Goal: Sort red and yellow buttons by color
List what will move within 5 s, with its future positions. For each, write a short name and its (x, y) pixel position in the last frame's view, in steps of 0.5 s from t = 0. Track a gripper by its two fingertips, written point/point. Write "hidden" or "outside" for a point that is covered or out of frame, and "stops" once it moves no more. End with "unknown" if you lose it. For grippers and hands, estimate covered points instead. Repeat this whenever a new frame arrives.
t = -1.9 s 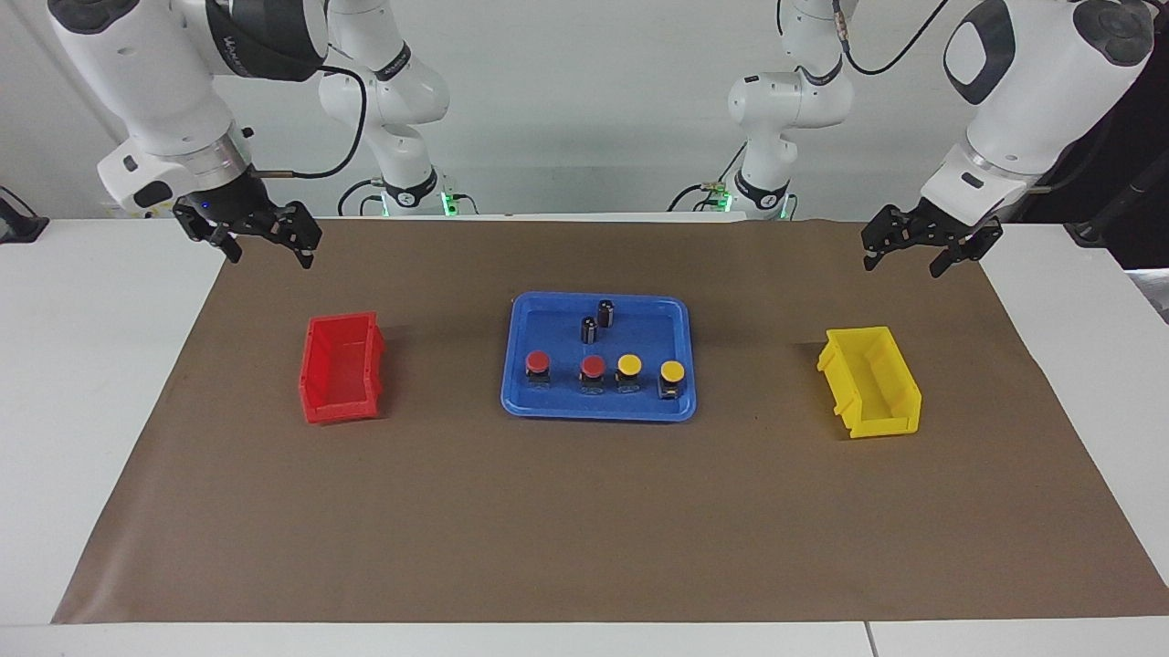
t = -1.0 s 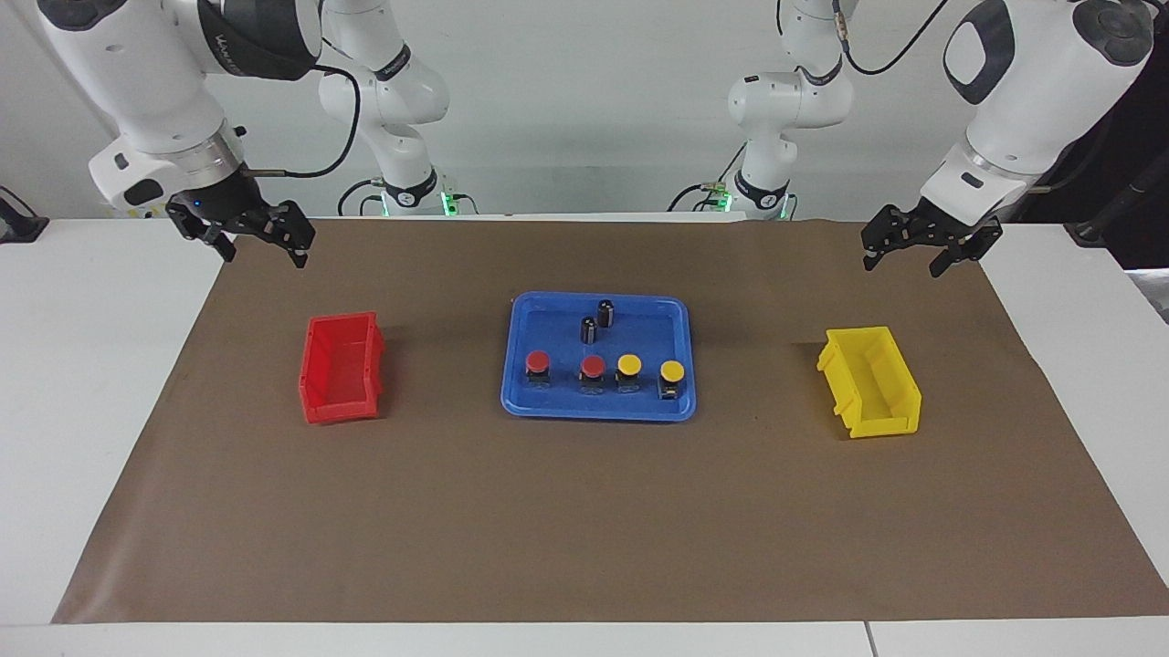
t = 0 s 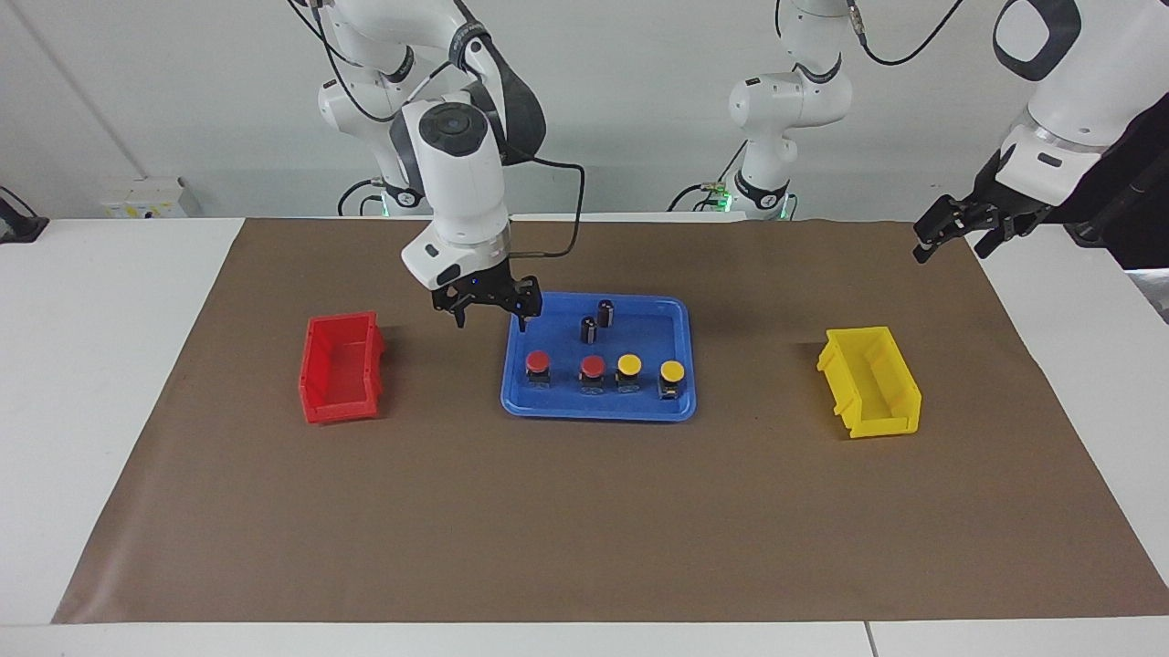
red push button: (537, 369) (537, 369) (537, 369) (537, 369) (537, 369) (530, 366) (471, 347) (319, 300) (327, 323) (340, 334) (342, 338)
robot's left gripper: (922, 258)/(979, 253) (916, 255)/(973, 250) (903, 255)/(961, 252) (905, 254)/(962, 250) (904, 253)/(962, 248) (903, 252)/(959, 246) (905, 252)/(961, 245) (865, 291)/(917, 278) (711, 341)/(756, 325) (658, 376)/(699, 360) (653, 373)/(684, 362)
robot's right gripper: (463, 323)/(519, 328) (465, 333)/(520, 336) (491, 335)/(544, 336) (518, 355)/(564, 353) (519, 364)/(563, 362) (526, 371)/(551, 370) (451, 350)/(476, 350) (305, 301)/(330, 299) (313, 325)/(337, 322) (326, 335)/(349, 332) (330, 340)/(352, 337)

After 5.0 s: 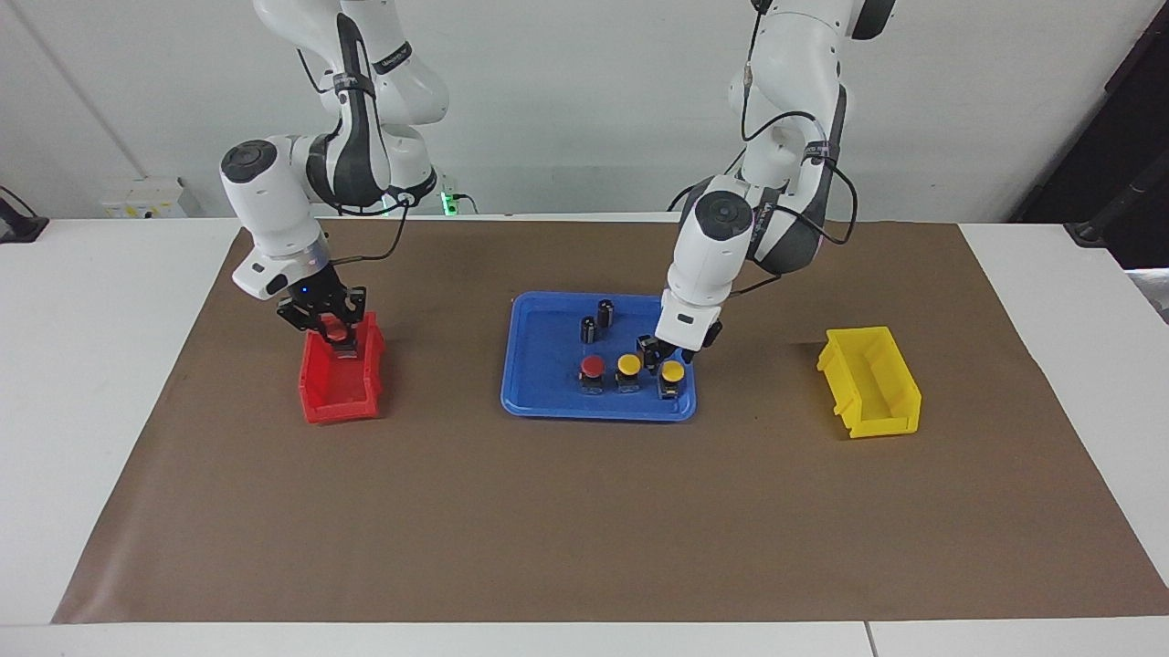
red push button: (592, 374) (592, 374) (592, 374) (592, 374) (592, 374) (592, 374) (592, 374) (592, 374) (585, 374) (540, 373) (376, 338)
yellow push button: (670, 380) (674, 379) (698, 351) (882, 329) (901, 340) (886, 352) (872, 363) stops
robot's left gripper: (651, 373)/(685, 361) (662, 374)/(681, 367) (682, 345)/(702, 336) (879, 315)/(901, 312) (897, 325)/(920, 325) (880, 339)/(901, 338) (864, 351)/(885, 351) (854, 350)/(887, 349) (878, 313)/(926, 311) (742, 338)/(794, 330) (626, 354)/(674, 345)
robot's right gripper: (329, 340)/(352, 337) (326, 341)/(357, 336) (335, 330)/(377, 323) (529, 335)/(572, 333) (586, 370)/(626, 371) (577, 374)/(618, 376) (571, 376)/(611, 379) (573, 374)/(611, 376) (577, 372)/(599, 372) (515, 369)/(538, 371) (362, 333)/(386, 333)

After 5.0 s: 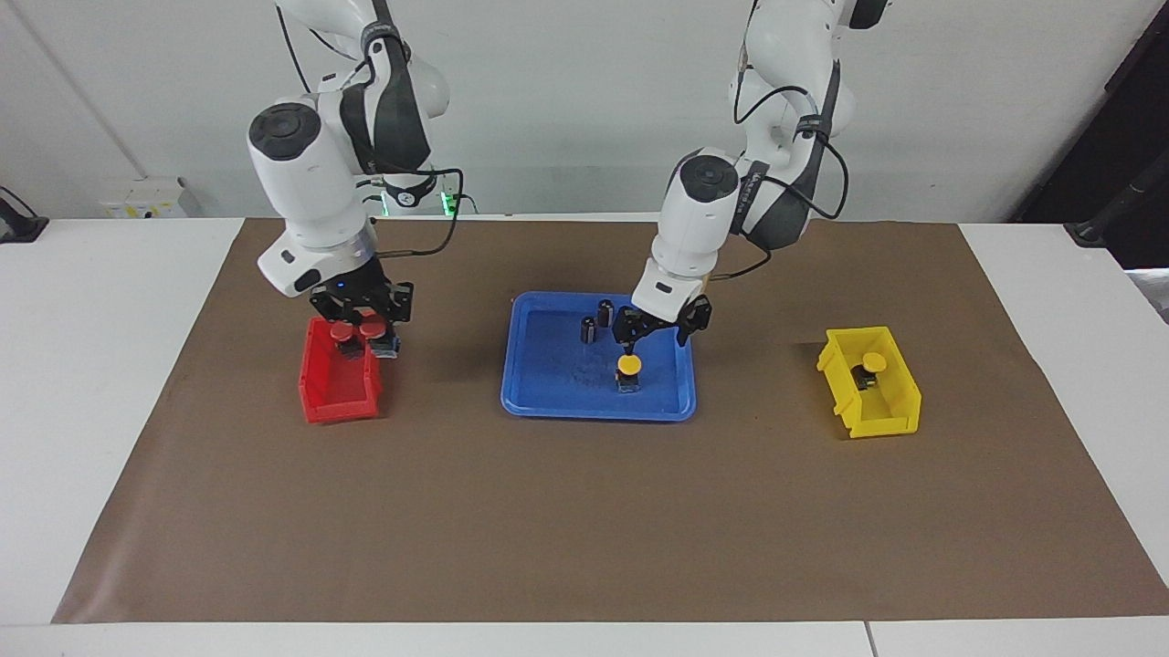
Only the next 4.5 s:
red push button: (378, 338) (333, 349) (336, 358) (344, 371) (354, 376) stops
yellow push button: (628, 372) (628, 372) (634, 372) (747, 365) (891, 378) (906, 390) (894, 397) (885, 400) stops
robot's left gripper: (629, 353)/(677, 345) (608, 369)/(650, 359) (619, 369)/(639, 363) (720, 359)/(741, 350) (912, 371)/(935, 364) (899, 386)/(920, 380) (888, 392)/(908, 386) (877, 394)/(897, 388) (869, 395)/(902, 385) (898, 358)/(938, 348)
robot's right gripper: (367, 333)/(390, 333) (321, 346)/(344, 344) (326, 358)/(348, 357) (332, 373)/(354, 371) (320, 371)/(361, 367) (303, 347)/(354, 342) (251, 283)/(315, 282) (195, 235)/(260, 241) (196, 230)/(261, 236) (214, 232)/(280, 236)

